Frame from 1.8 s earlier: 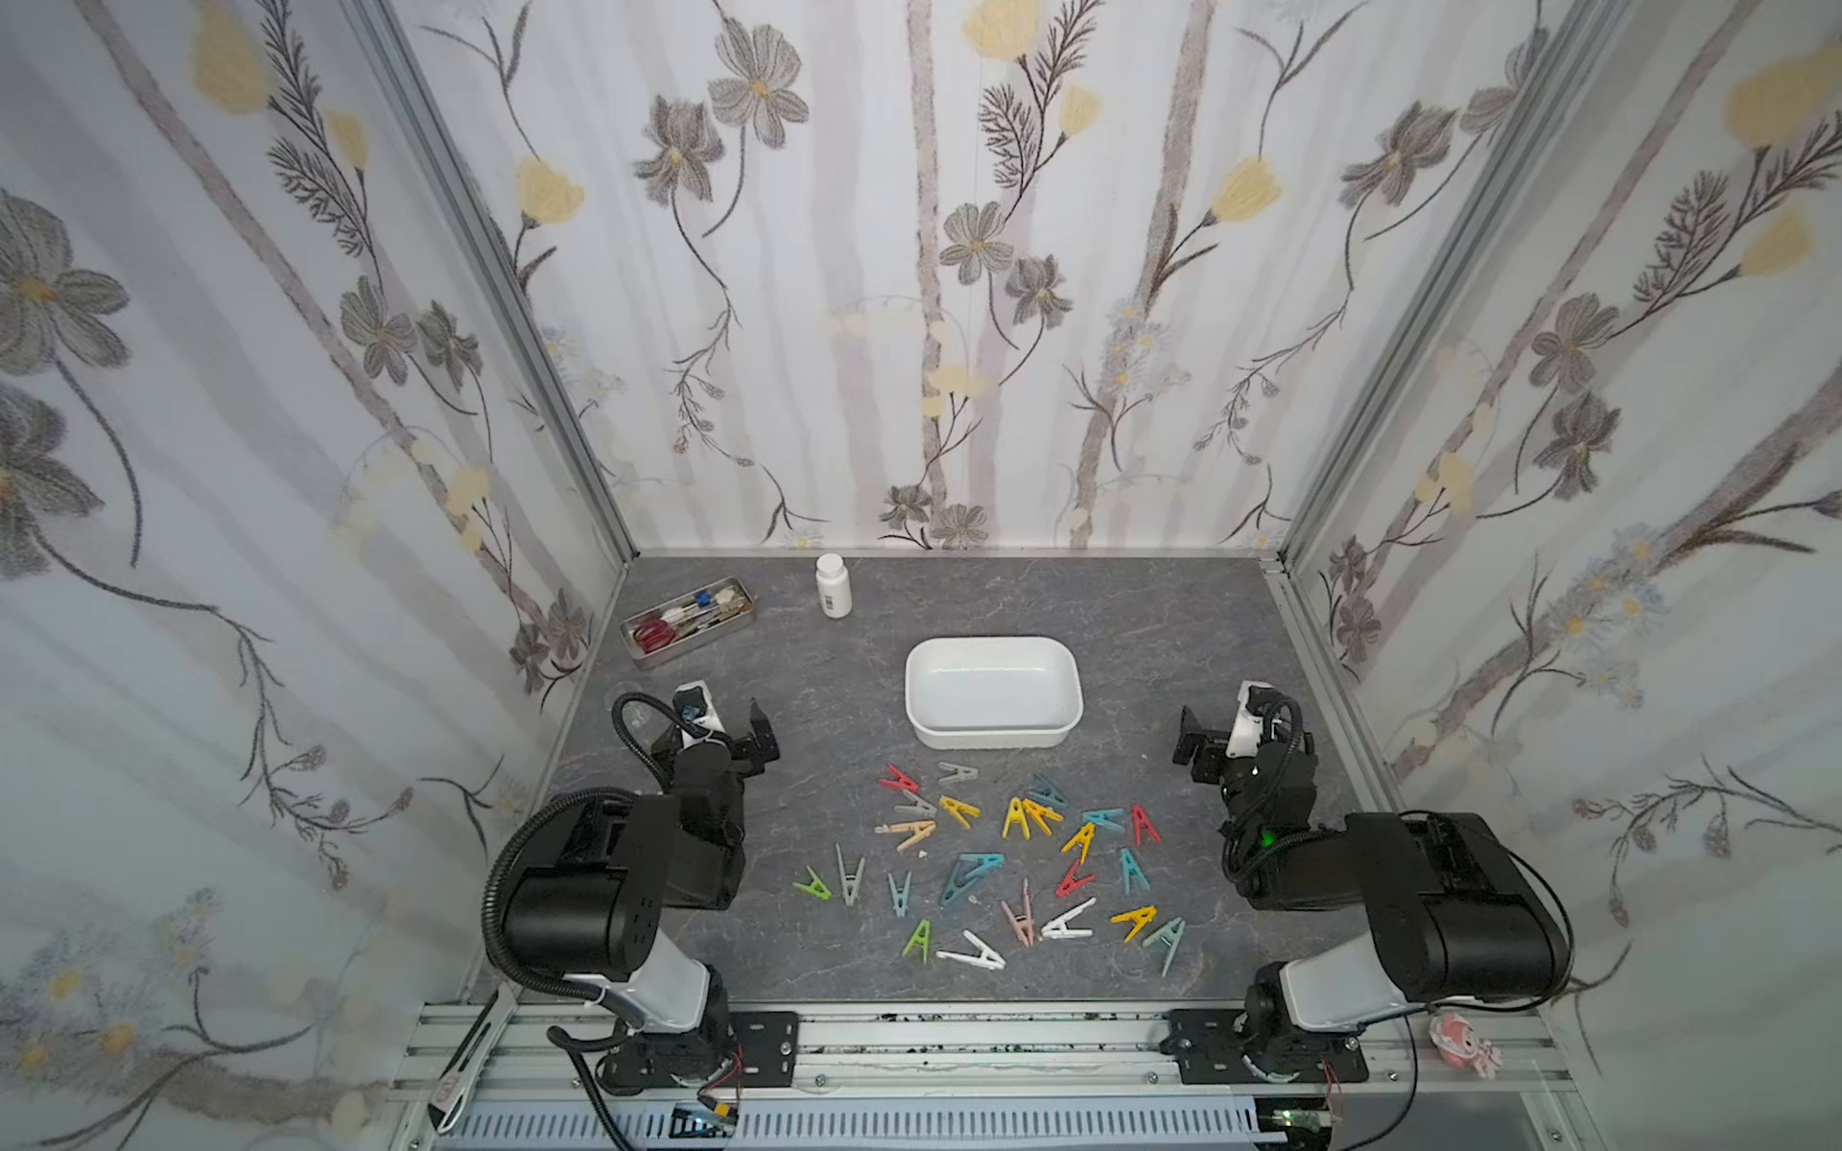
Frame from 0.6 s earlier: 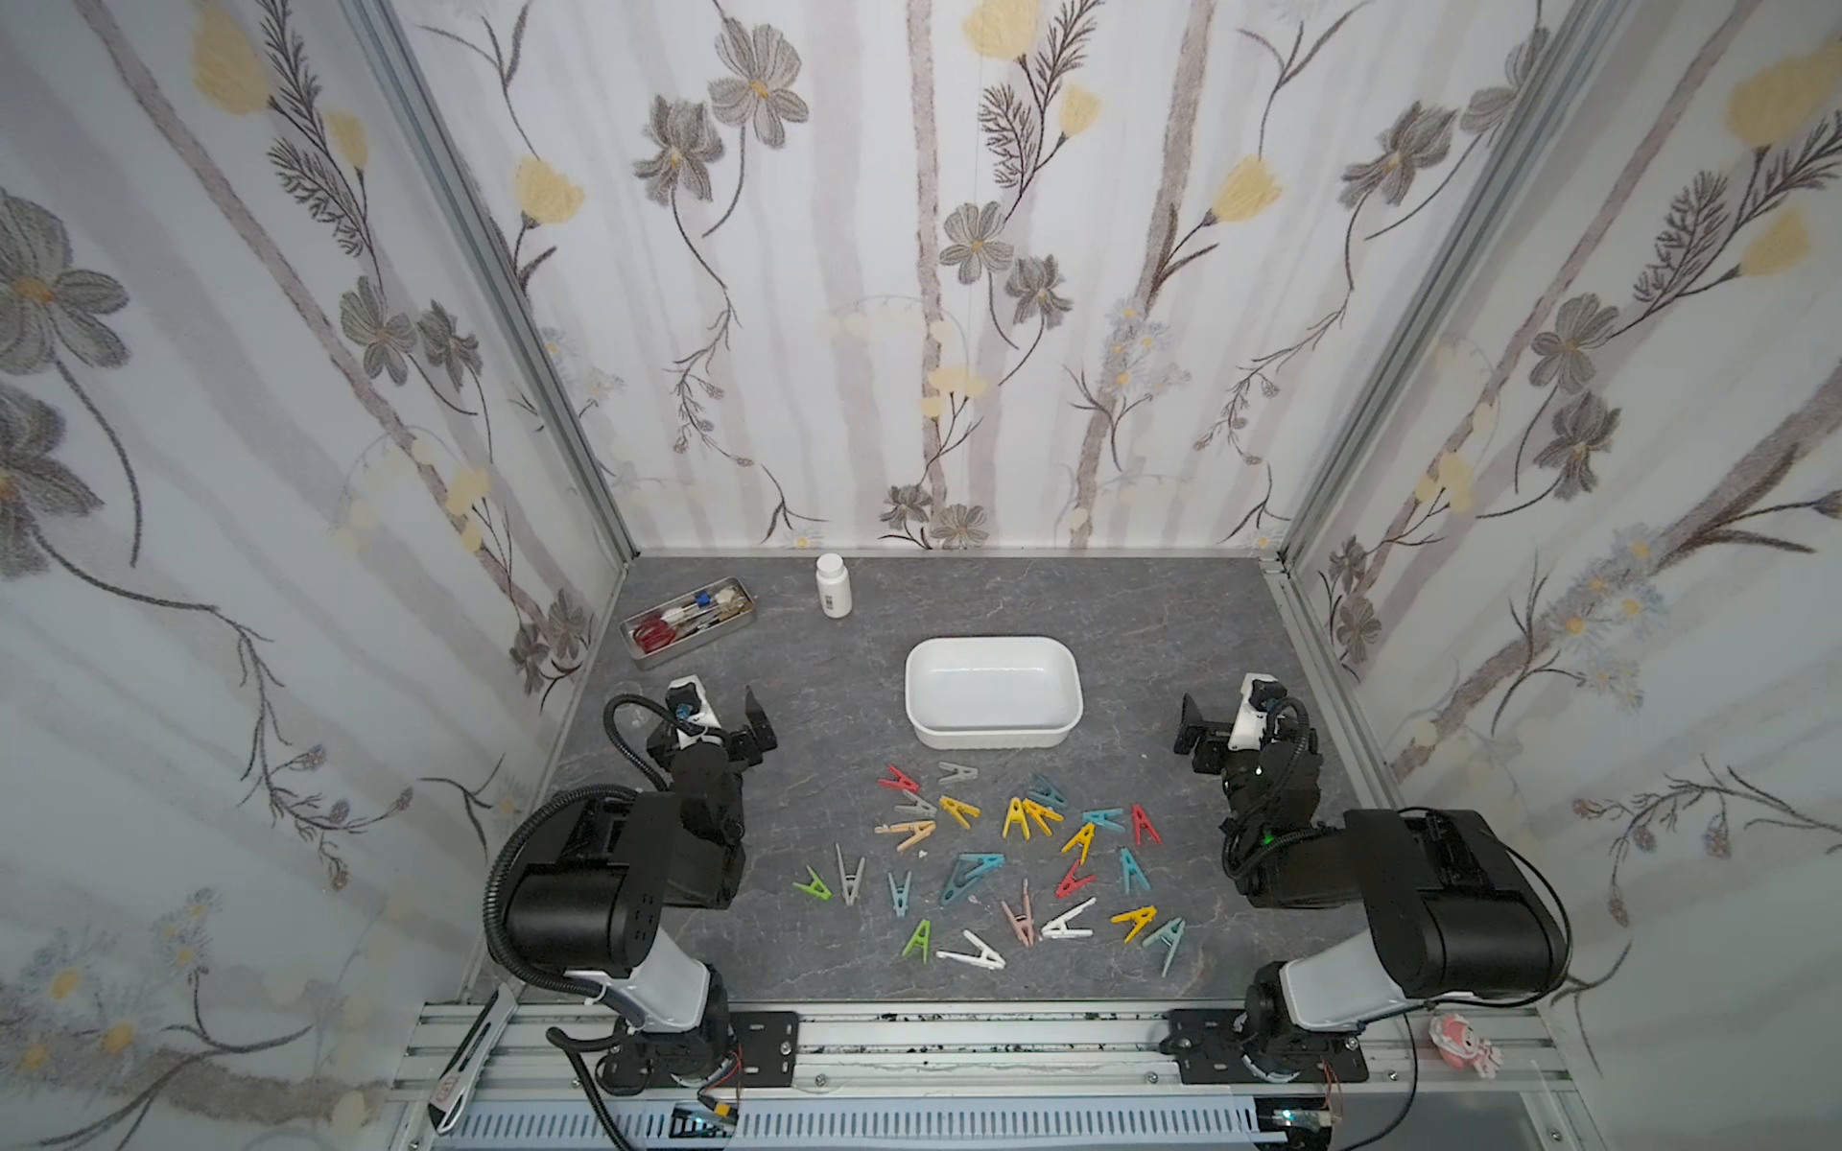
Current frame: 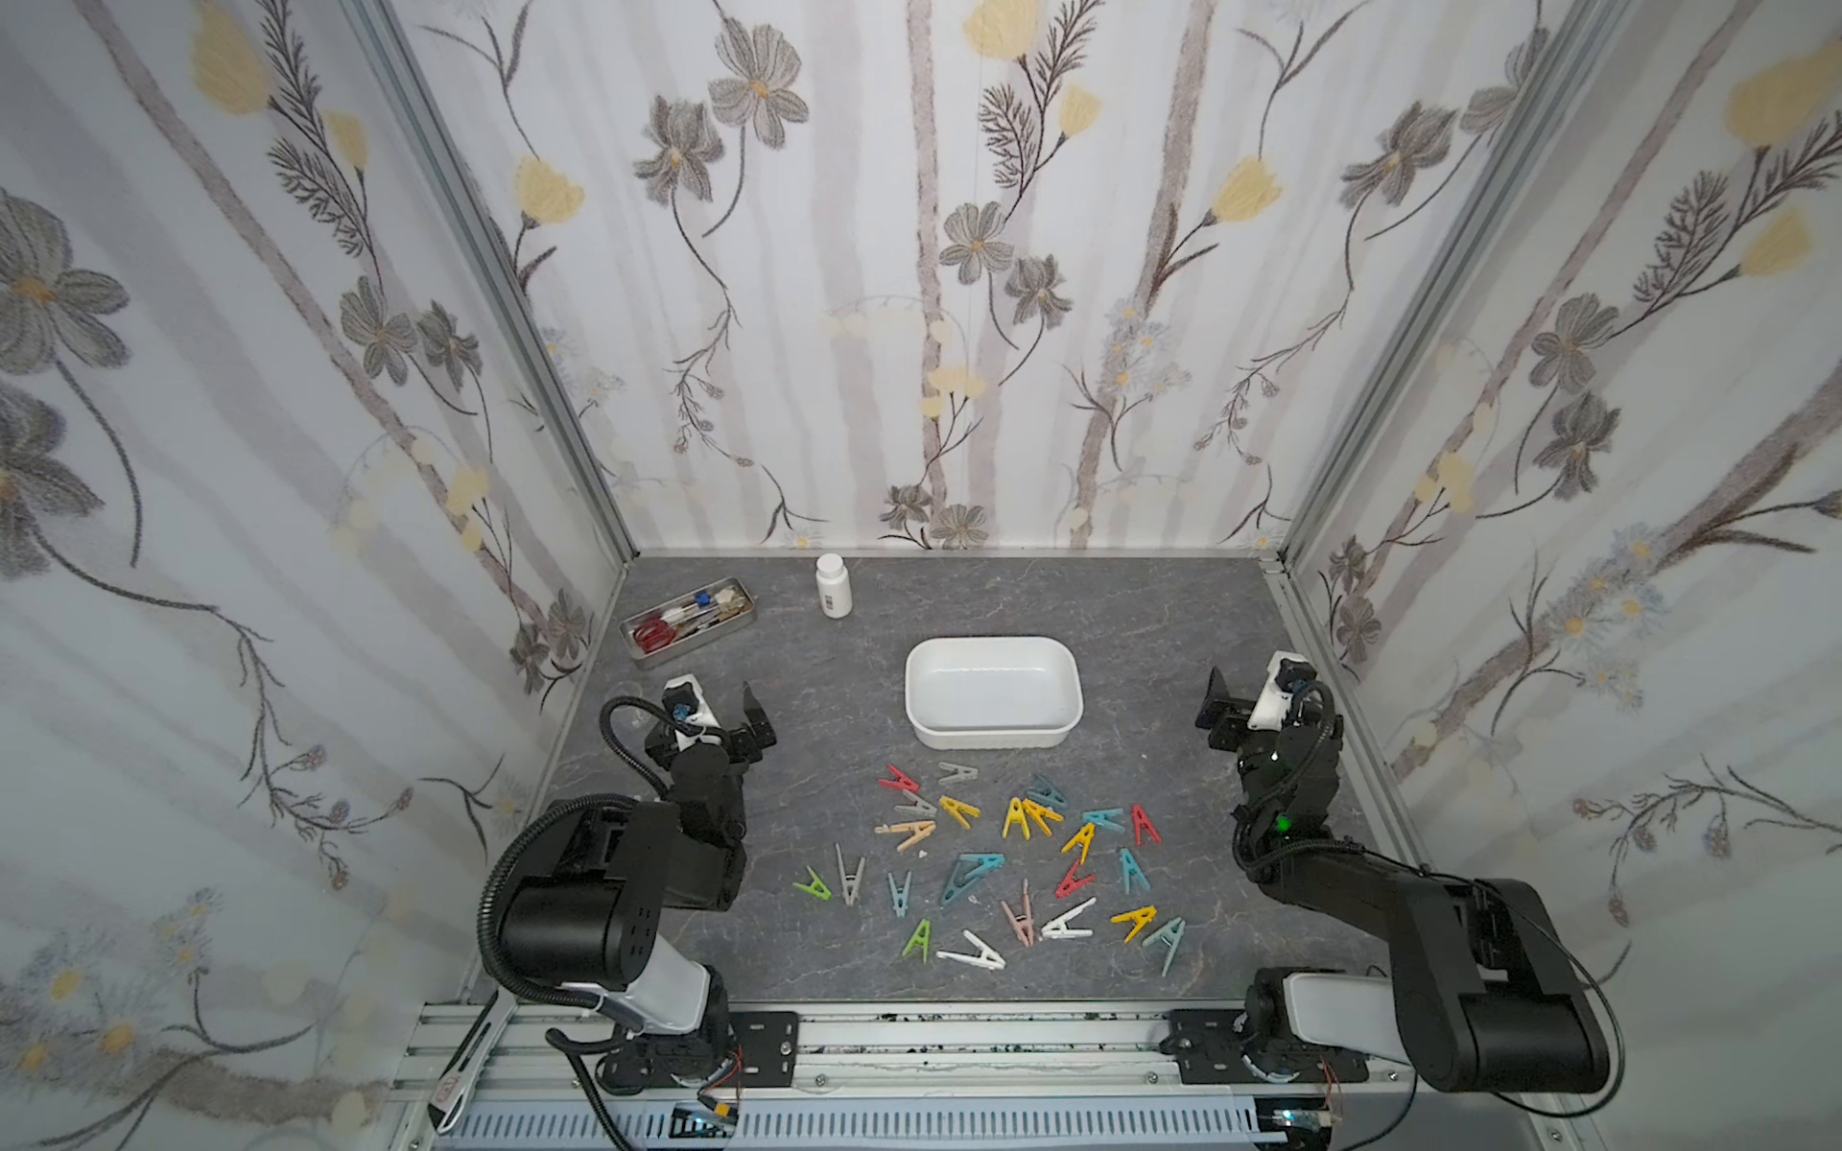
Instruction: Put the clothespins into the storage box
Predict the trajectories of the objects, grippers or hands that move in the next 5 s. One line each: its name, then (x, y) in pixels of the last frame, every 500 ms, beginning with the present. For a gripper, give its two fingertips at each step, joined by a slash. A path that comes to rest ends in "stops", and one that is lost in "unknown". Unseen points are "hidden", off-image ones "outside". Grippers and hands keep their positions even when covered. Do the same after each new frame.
teal clothespin: (1131, 872) (1131, 872) hidden hidden hidden hidden hidden (1016, 668) (1006, 670) (994, 673) (981, 676)
robot's left gripper: (668, 711)/(739, 688) (658, 655)/(730, 629) (710, 676)/(780, 651) (727, 681)/(795, 655) (730, 685)/(798, 659) (734, 683)/(800, 657) (734, 682)/(800, 654) (749, 678)/(813, 649) (750, 717)/(815, 687) (769, 766)/(820, 741) (767, 800)/(815, 771)
robot's right gripper: (1214, 669)/(1277, 679) (1186, 673)/(1240, 681) (1109, 793)/(1142, 795) (1111, 868)/(1134, 871) (1113, 885)/(1133, 887) (1119, 876)/(1128, 877) (1124, 868)/(1124, 868) (1038, 716)/(1039, 716) (985, 676)/(985, 676) stops

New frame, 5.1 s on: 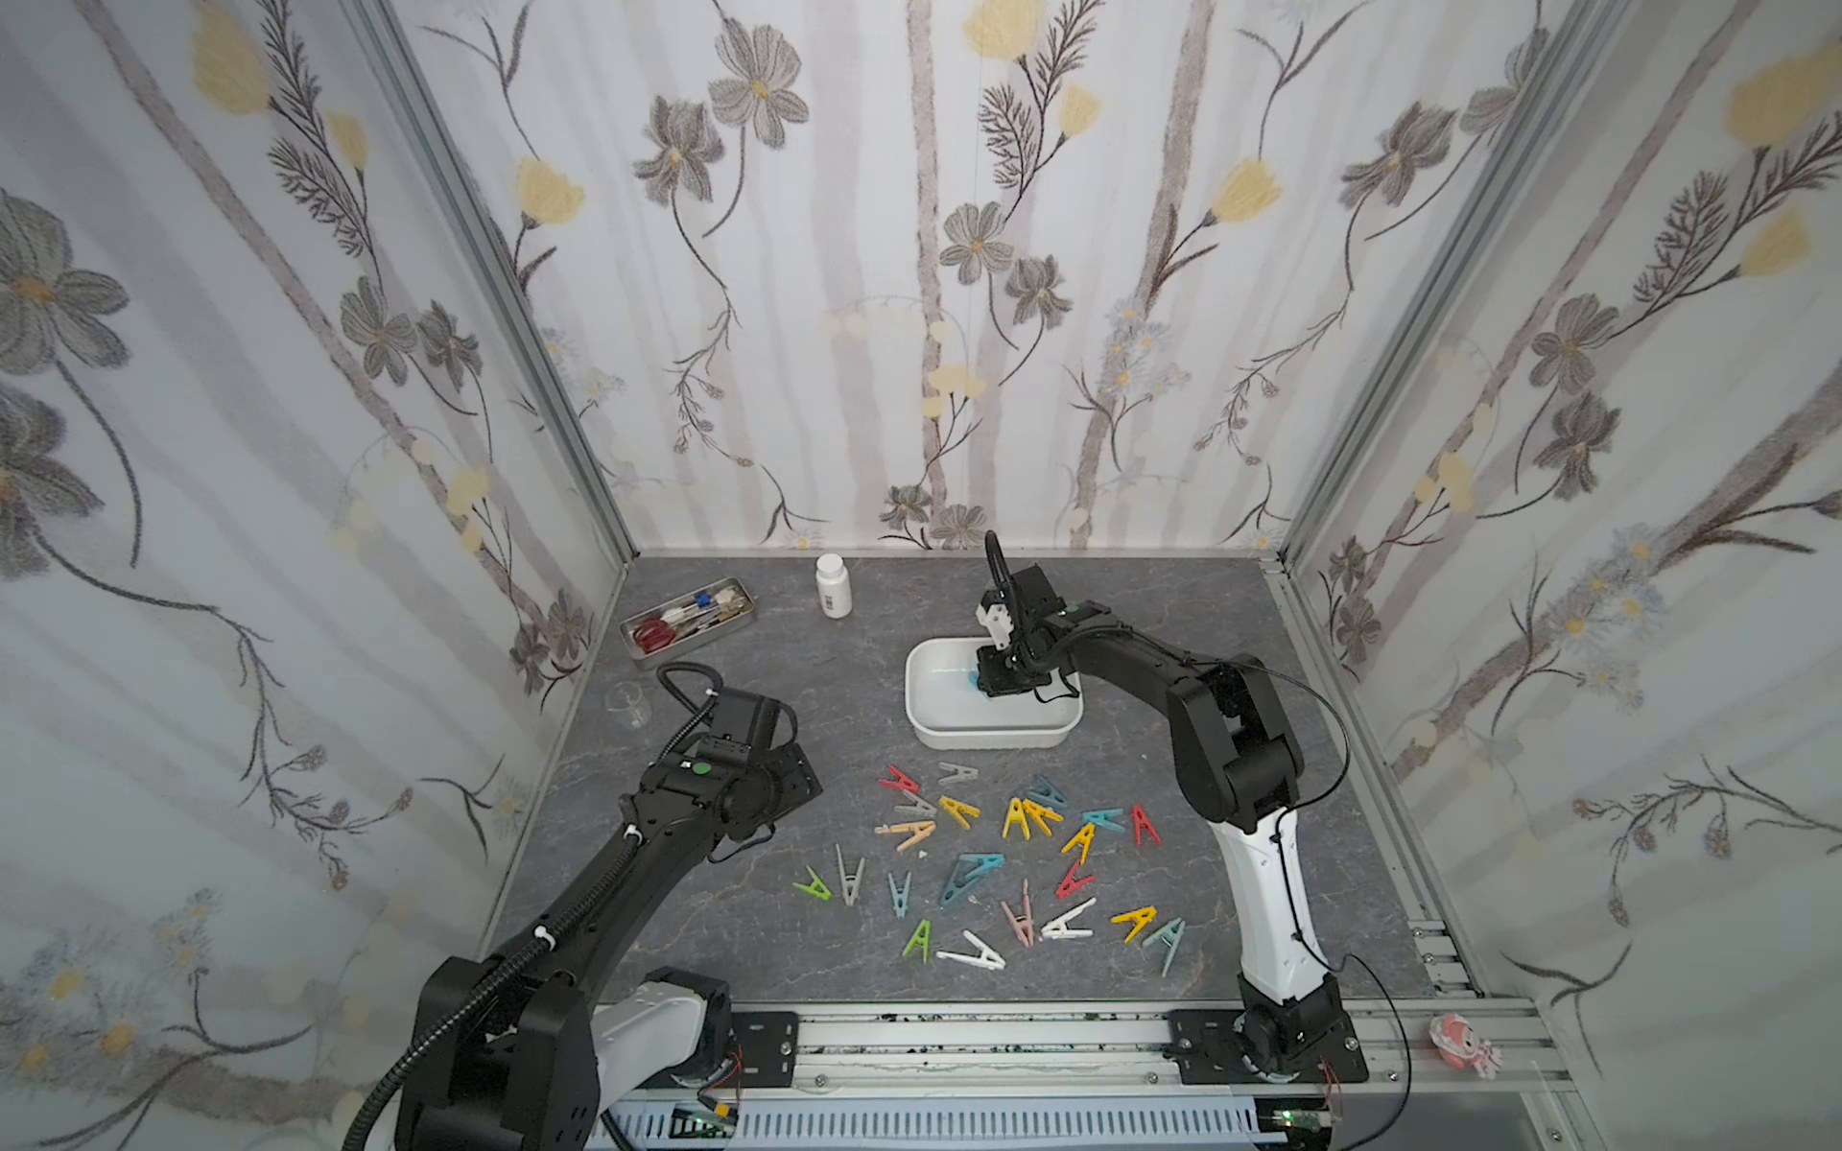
green clothespin: (812, 886) (812, 886) (812, 886) (812, 886) (812, 886) (813, 885) (817, 883) (817, 883) (811, 873) (863, 794) (931, 699)
robot's left gripper: (766, 808)/(812, 780) (776, 862)/(808, 836) (785, 893)/(805, 871) (792, 888)/(807, 871) (787, 893)/(802, 876) (798, 886)/(810, 873) (802, 886)/(811, 876) (803, 886)/(807, 883) (794, 876)/(796, 875) (827, 755)/(828, 755) (919, 651)/(920, 651)
robot's right gripper: (981, 683)/(989, 682) (973, 651)/(988, 648) (965, 671)/(980, 667) (963, 678)/(978, 673) (964, 682)/(978, 677) (968, 692)/(982, 687) (970, 695)/(983, 690) (976, 699)/(989, 694) (980, 693)/(994, 688) (993, 686)/(1006, 681) (1055, 727)/(1070, 724)

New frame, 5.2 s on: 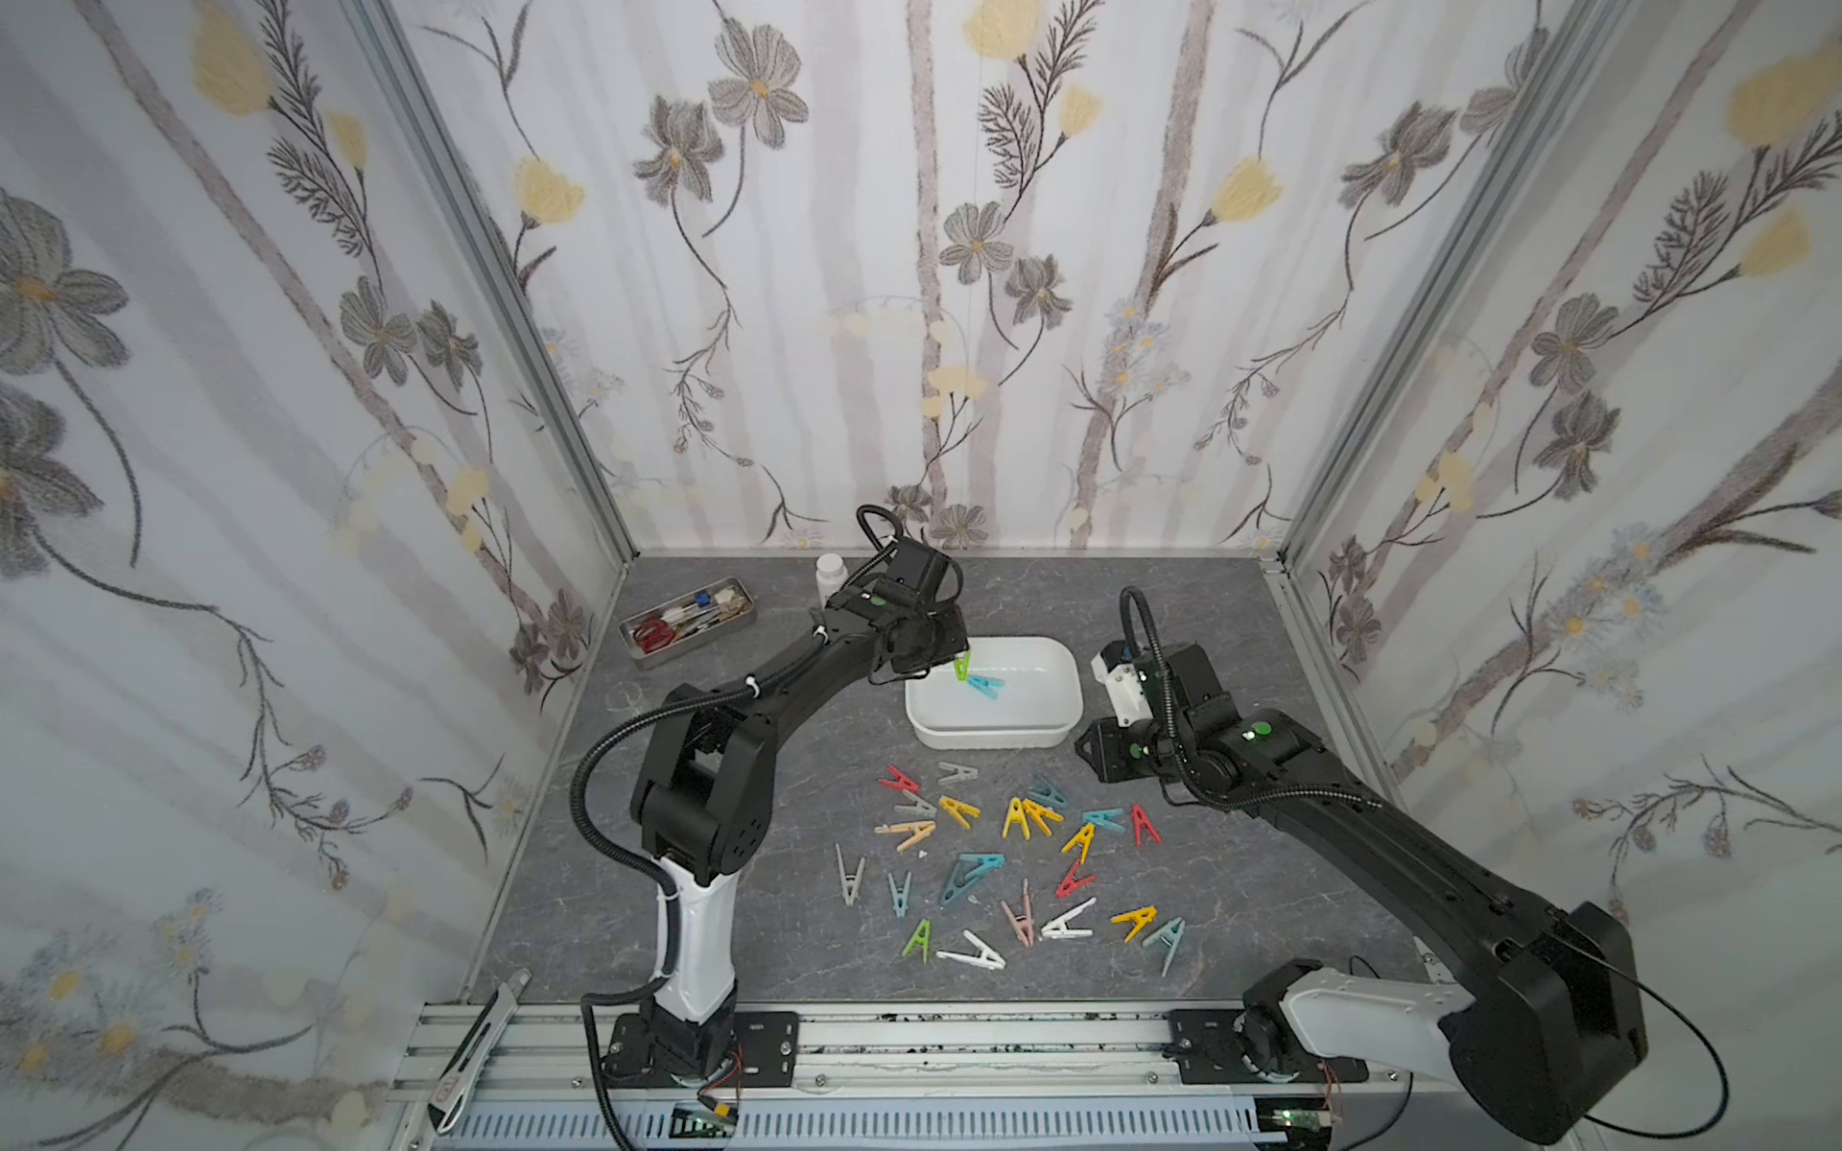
yellow clothespin: (1079, 843) (1079, 843) (1079, 843) hidden (1079, 843) (1079, 843) (1079, 829) (1050, 756) (1017, 692) stops
robot's left gripper: (953, 647)/(954, 646) (964, 666)/(967, 665) (951, 665)/(974, 661) (938, 652)/(969, 648) (927, 651)/(959, 647) (921, 652)/(953, 647) (917, 650)/(949, 644) (903, 659)/(941, 651) (869, 675)/(919, 668) (841, 725)/(892, 713) (824, 757)/(872, 742)
robot's right gripper: (1077, 747)/(1093, 745) (1097, 817)/(1116, 819) (1091, 820)/(1111, 823) (1068, 845)/(1090, 846) (1075, 853)/(1098, 855) (1084, 852)/(1101, 853) (1088, 849)/(1089, 849) (1070, 786)/(1070, 786) (1011, 689)/(1012, 689) stops

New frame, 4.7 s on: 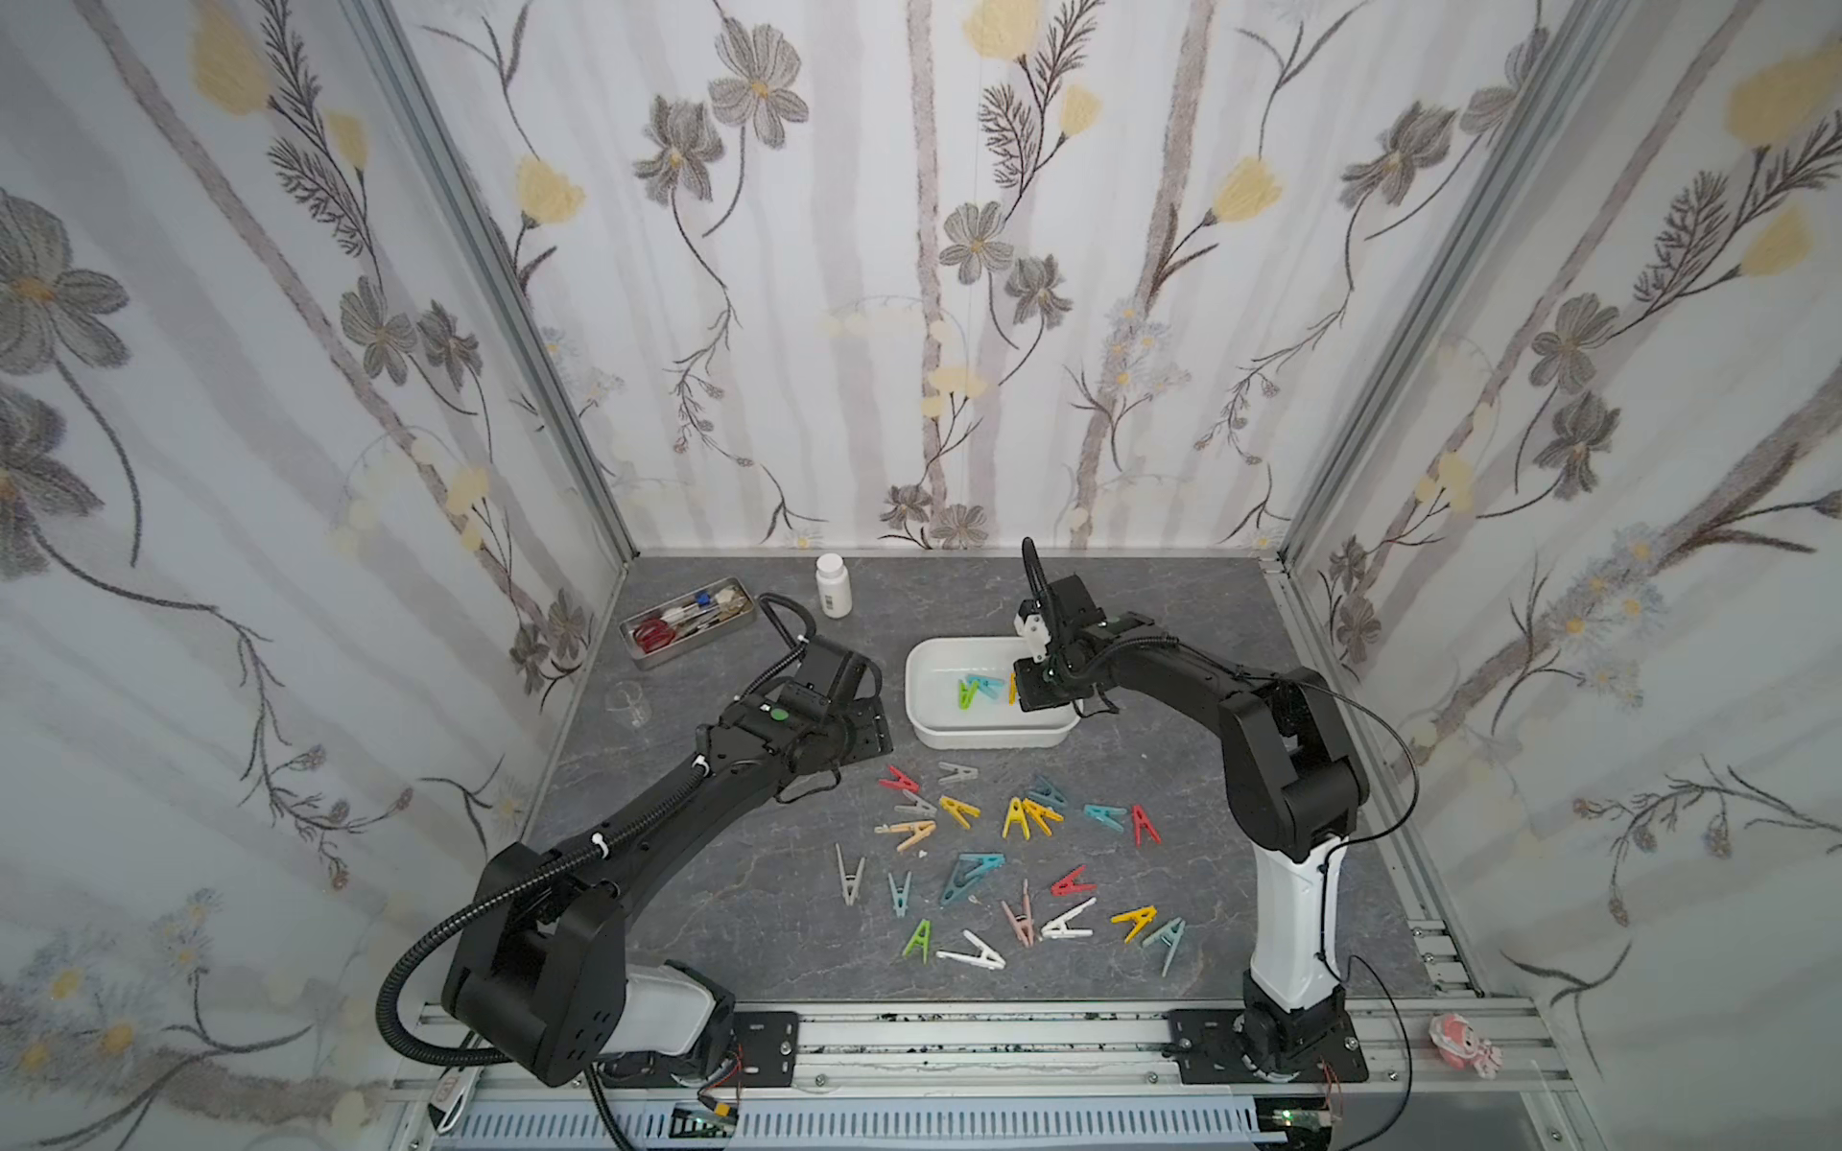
grey clothespin: (849, 875) (849, 875) (849, 875) (849, 875) (849, 875) (848, 875) (866, 835) (923, 727) (965, 665) (957, 676) (941, 685)
robot's left gripper: (833, 744)/(883, 730) (825, 759)/(871, 745) (819, 788)/(854, 776) (826, 861)/(853, 853) (826, 873)/(849, 865) (831, 873)/(840, 869) (849, 829)/(850, 829) (920, 710)/(921, 710) (967, 641)/(968, 640) (954, 656)/(958, 655) (946, 653)/(966, 650)
robot's right gripper: (1024, 695)/(1025, 695) (1012, 682)/(1024, 681) (985, 668)/(997, 665) (970, 678)/(982, 674) (973, 693)/(984, 689) (974, 695)/(985, 690) (981, 700)/(992, 696) (1034, 694)/(1047, 691) (1114, 735)/(1129, 736) (1133, 779)/(1150, 783) (1132, 788)/(1148, 792)

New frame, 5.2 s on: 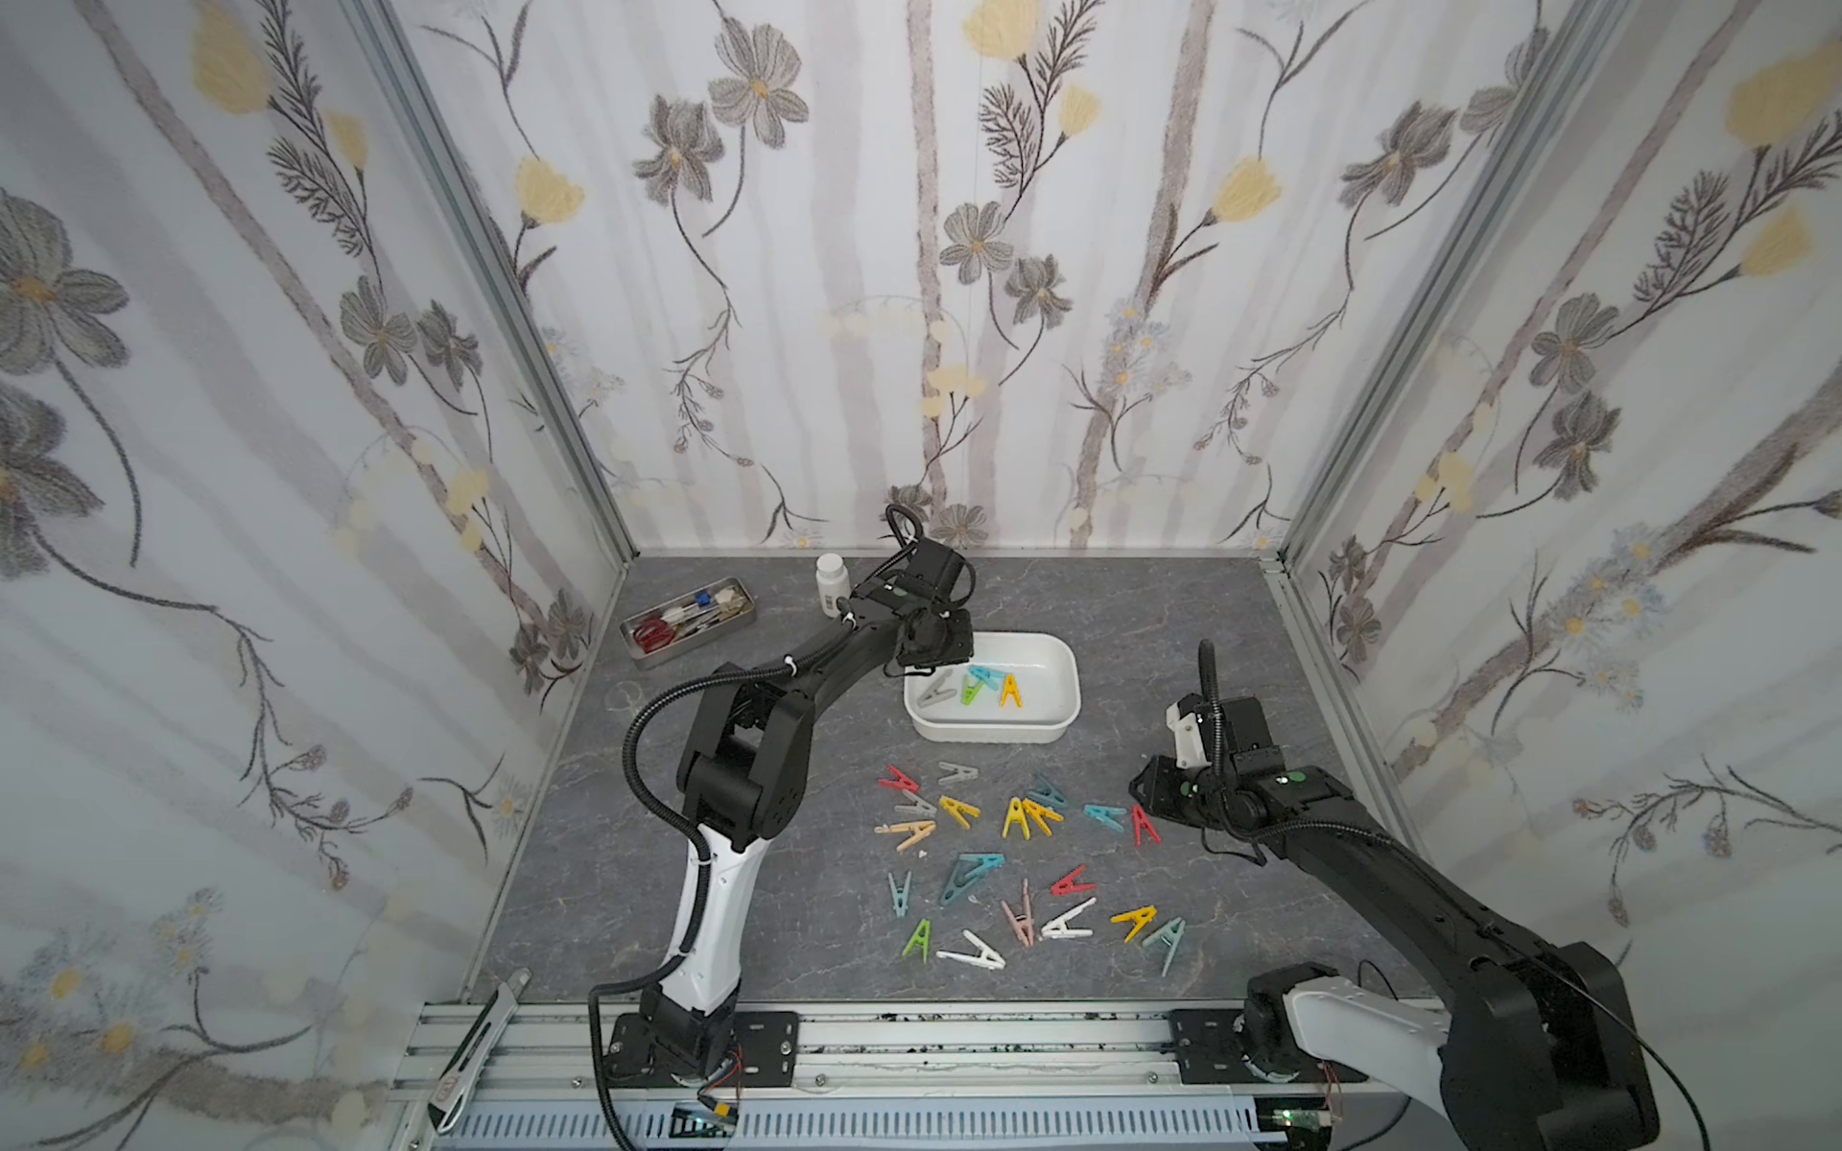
red clothespin: (1143, 826) (1143, 826) (1143, 826) (1143, 826) hidden hidden hidden (1048, 656) (999, 662) (993, 685) (978, 702)
robot's left gripper: (947, 653)/(967, 650) (941, 656)/(964, 652) (938, 658)/(962, 653) (930, 661)/(953, 656) (926, 660)/(949, 654) (925, 659)/(949, 654) (923, 656)/(946, 650) (903, 688)/(927, 681) (867, 730)/(895, 721) (853, 750)/(884, 740) (853, 752)/(885, 741)
robot's right gripper: (1131, 789)/(1148, 793) (1131, 810)/(1154, 815) (1146, 822)/(1167, 828) (1143, 834)/(1159, 839) (1136, 822)/(1148, 825) (1131, 817)/(1137, 818) (1140, 815)/(1141, 816) (1096, 691)/(1098, 691) (1008, 667)/(1009, 667) (993, 674)/(1004, 674) (989, 653)/(1002, 653)

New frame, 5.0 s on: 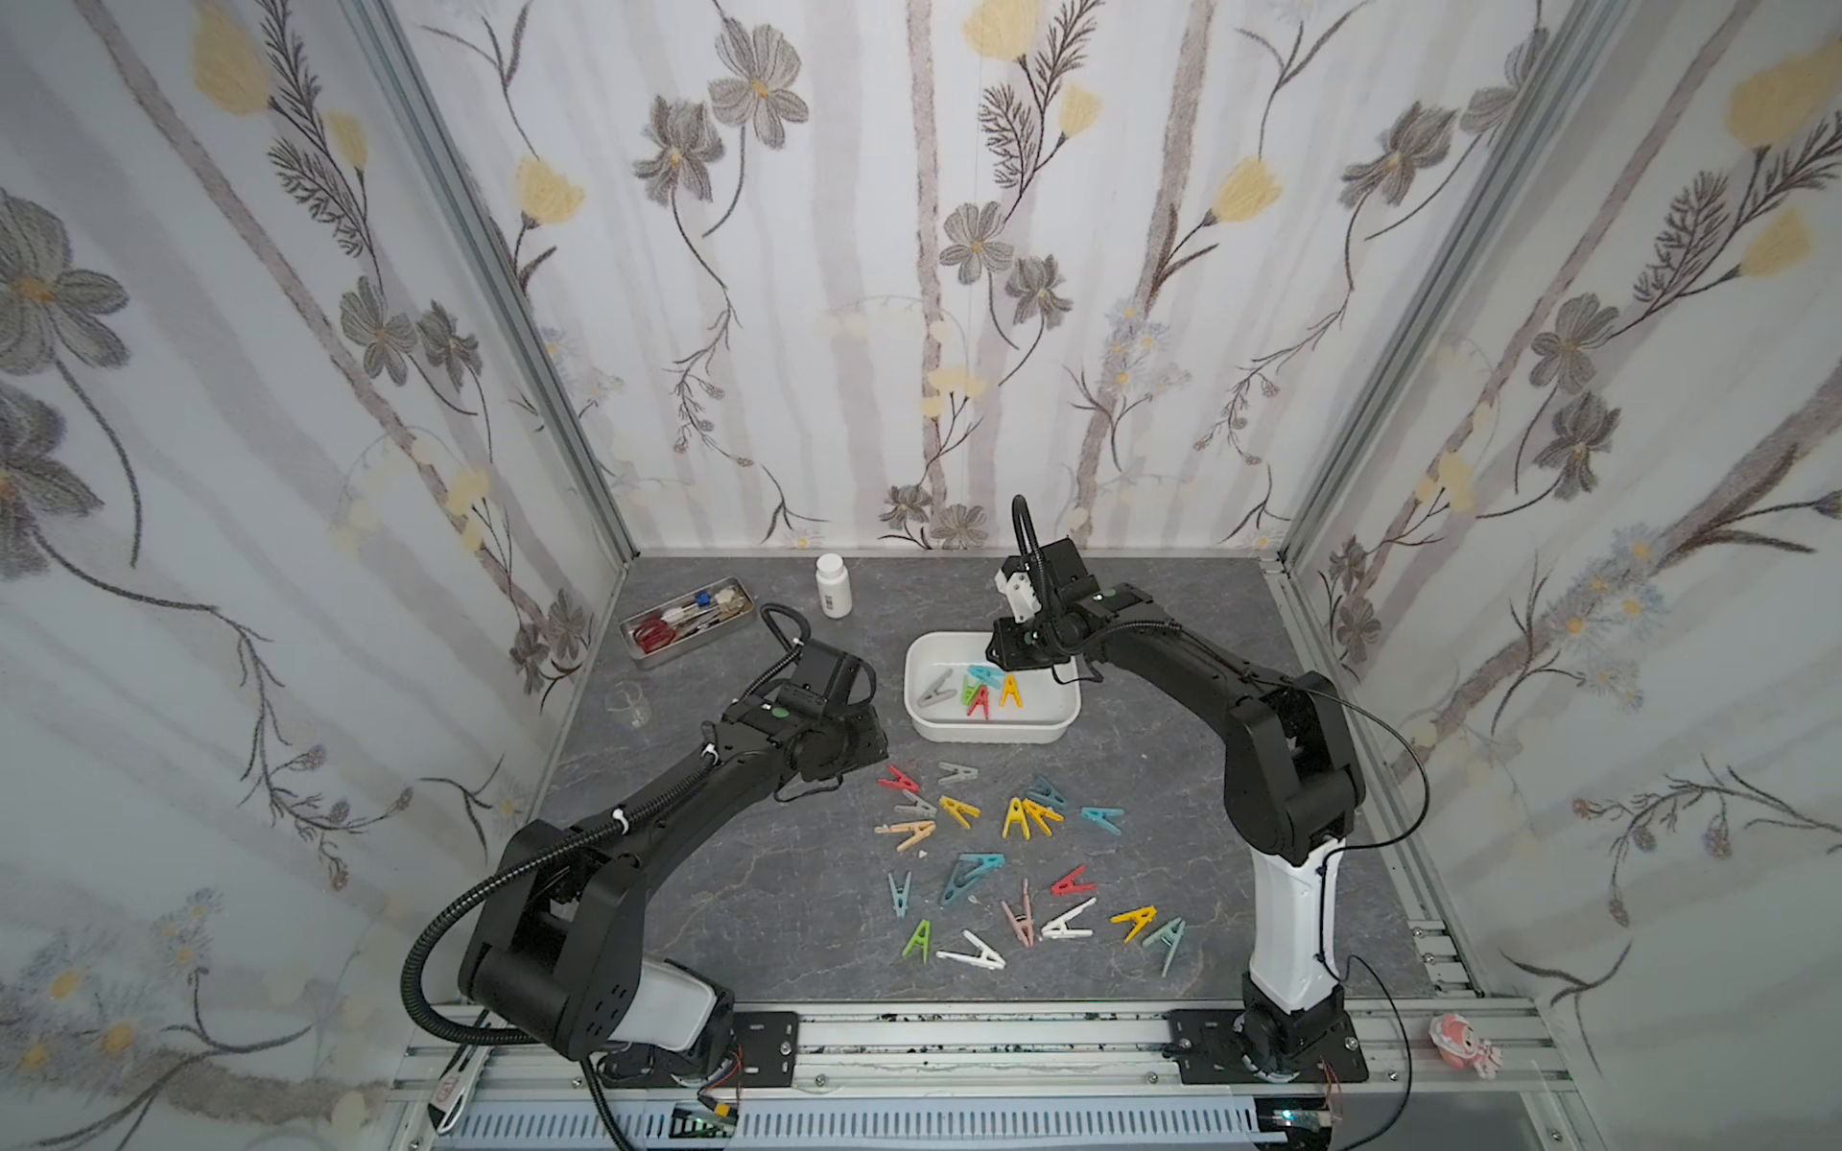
red clothespin: (904, 783) (904, 783) (904, 783) (904, 783) (907, 783) (910, 785) (912, 792) (914, 771) (915, 731) (965, 666) (952, 675)
robot's left gripper: (853, 752)/(885, 741) (859, 773)/(887, 765) (871, 784)/(896, 773) (875, 785)/(895, 773) (881, 783)/(892, 775) (886, 787)/(898, 779) (891, 788)/(893, 786) (877, 770)/(878, 769) (899, 717)/(900, 716) (953, 643)/(953, 643) (944, 642)/(945, 642)
robot's right gripper: (989, 653)/(1002, 653) (980, 658)/(994, 656) (991, 679)/(1004, 677) (998, 687)/(1011, 685) (1008, 697)/(1021, 695) (1020, 701)/(1032, 699) (1031, 705)/(1043, 704) (1031, 706)/(1042, 705) (1030, 694)/(1042, 693) (1047, 702)/(1059, 700) (1089, 772)/(1104, 771)

